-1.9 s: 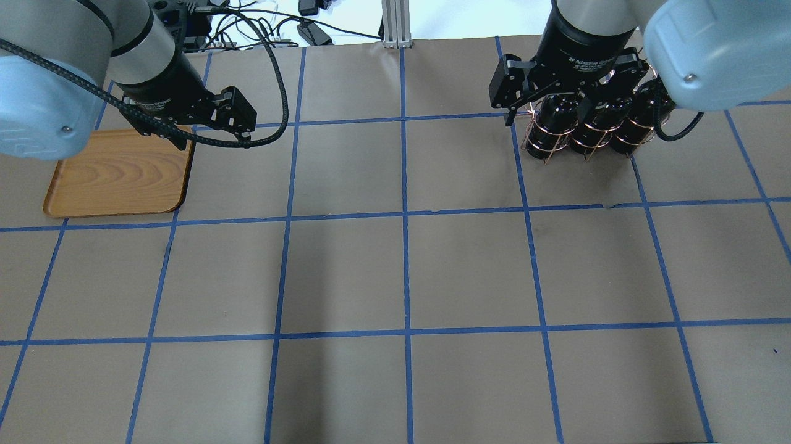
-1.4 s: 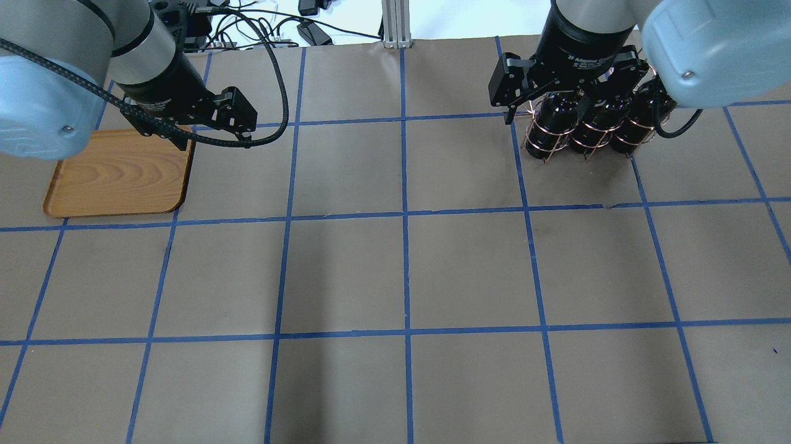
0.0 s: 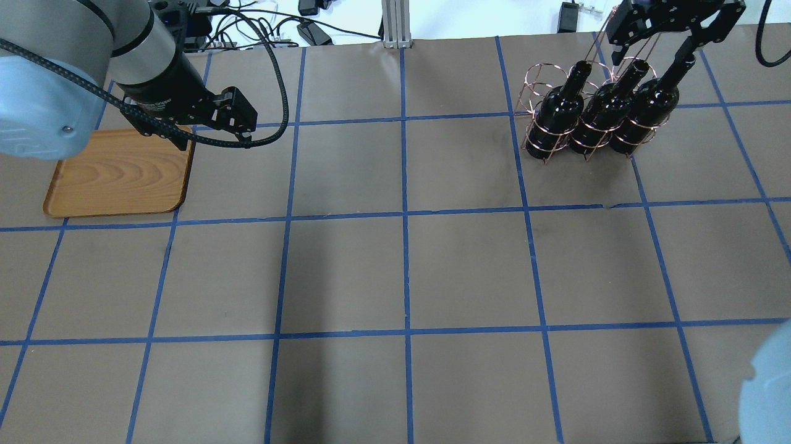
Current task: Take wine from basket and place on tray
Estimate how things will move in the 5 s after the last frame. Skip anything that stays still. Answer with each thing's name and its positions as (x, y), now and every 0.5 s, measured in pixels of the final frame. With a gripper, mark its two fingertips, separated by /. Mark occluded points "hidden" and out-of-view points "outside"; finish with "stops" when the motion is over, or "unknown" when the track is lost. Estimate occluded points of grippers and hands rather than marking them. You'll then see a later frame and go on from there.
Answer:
dark wine bottle: (606, 111) (606, 111) (606, 111) (606, 111) (610, 102) (622, 86) (626, 94) (552, 154) (467, 193) (412, 209) (385, 220)
robot's left gripper: (187, 145)/(246, 143) (186, 146)/(245, 143) (185, 145)/(244, 143) (185, 145)/(244, 142) (185, 145)/(244, 143) (185, 144)/(244, 142) (185, 144)/(244, 142) (185, 144)/(244, 142) (185, 143)/(244, 141) (181, 140)/(240, 137) (169, 134)/(229, 133)
robot's right gripper: (623, 57)/(683, 58) (618, 67)/(674, 66) (612, 79)/(663, 77) (615, 83)/(651, 81) (627, 73)/(646, 72) (653, 33)/(675, 32) (659, 47)/(684, 46) (559, 111)/(582, 113) (464, 157)/(485, 161) (403, 174)/(422, 180) (371, 189)/(389, 196)

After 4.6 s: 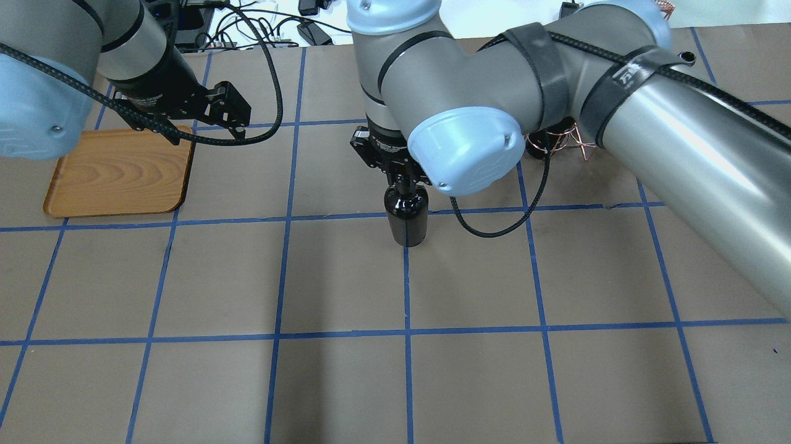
dark wine bottle: (405, 210) (382, 222) (375, 227) (371, 231) stops
robot's left gripper: (180, 139)/(239, 137) (168, 133)/(228, 133) (157, 132)/(218, 132) (158, 133)/(218, 132) (158, 133)/(218, 133) (159, 137)/(219, 136) (157, 137)/(217, 136) (178, 136)/(238, 135) (270, 153)/(332, 154) (330, 179)/(389, 182) (343, 202)/(398, 206)
robot's right gripper: (397, 176)/(416, 182) (369, 191)/(387, 198) (359, 199)/(377, 207) (355, 201)/(372, 209) (354, 202)/(373, 210) (337, 190)/(388, 211) (347, 175)/(401, 193) (439, 133)/(502, 142) (513, 112)/(580, 112) stops

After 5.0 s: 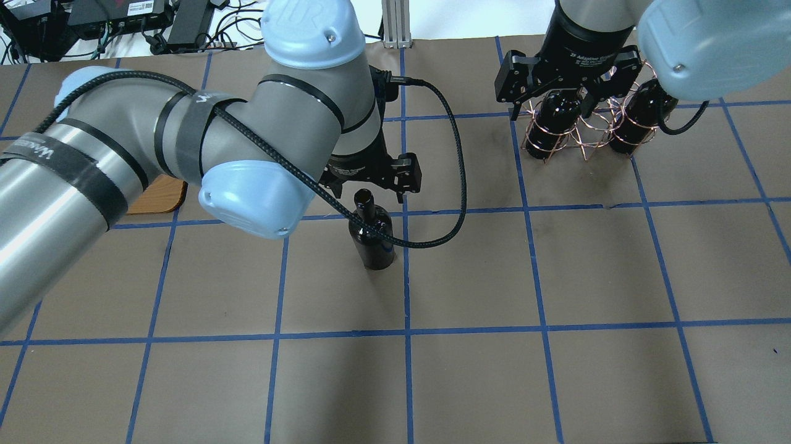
dark wine bottle: (372, 233) (372, 233) (347, 213) (318, 190) (232, 163) (122, 134) (95, 134) (91, 137) stops
robot's left gripper: (343, 201)/(398, 205) (346, 204)/(392, 209) (357, 202)/(376, 204) (323, 171)/(343, 172) (187, 111)/(207, 113) (76, 94)/(94, 97) (48, 98)/(64, 101) (41, 104)/(58, 107) (41, 109)/(57, 113) (34, 104)/(65, 110) (3, 92)/(54, 98)

